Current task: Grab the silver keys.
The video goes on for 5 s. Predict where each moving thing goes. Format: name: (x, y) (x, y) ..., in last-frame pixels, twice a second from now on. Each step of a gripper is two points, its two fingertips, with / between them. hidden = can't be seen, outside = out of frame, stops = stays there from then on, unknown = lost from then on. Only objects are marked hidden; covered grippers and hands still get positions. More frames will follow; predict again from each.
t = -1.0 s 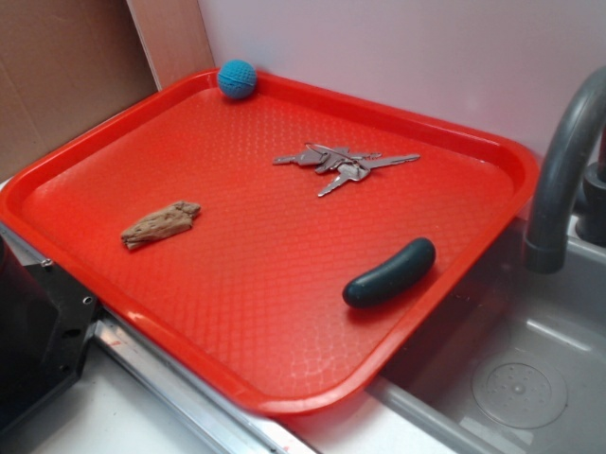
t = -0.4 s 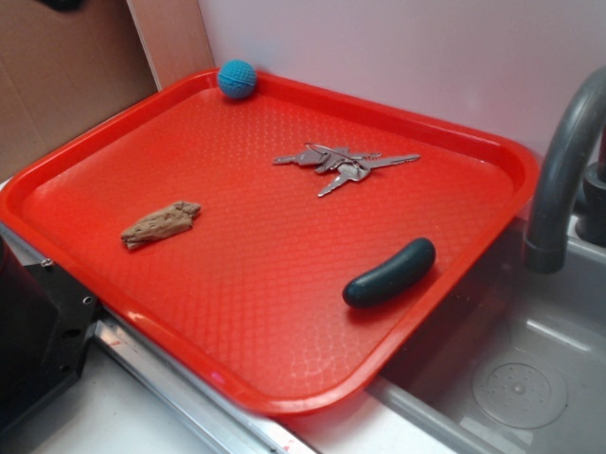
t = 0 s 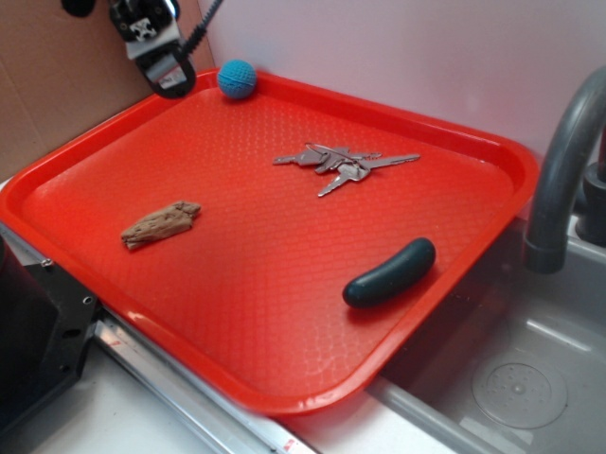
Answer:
silver keys on a ring: (341, 164) (341, 164) (341, 164) (341, 164) (341, 164) (338, 161) (312, 156) (260, 190) (208, 223) stops
brown piece of wood: (161, 224) (161, 224) (161, 224) (161, 224) (161, 224) (161, 224) (161, 224) (155, 225) (149, 226) stops
robot's right gripper: (180, 18)/(196, 67) (231, 90)/(224, 146) (233, 88)/(226, 145) (315, 132)/(305, 189) (335, 135)/(325, 184) (326, 152)/(322, 173) (303, 110)/(302, 123) (236, 44)/(240, 51) outside/(237, 5) (245, 53)/(246, 76) (230, 134)/(225, 172)

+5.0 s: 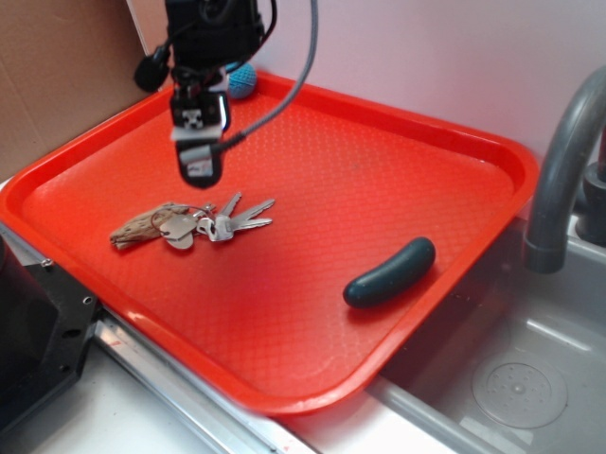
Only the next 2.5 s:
silver keys on a ring: (208, 223) (208, 223) (208, 223) (200, 203) (192, 183) (184, 163)
robot's right gripper: (230, 134)/(225, 172) (211, 182)/(214, 233) (180, 205)/(180, 266) (163, 204)/(165, 247) (197, 219)/(198, 236) (182, 147)/(185, 158)

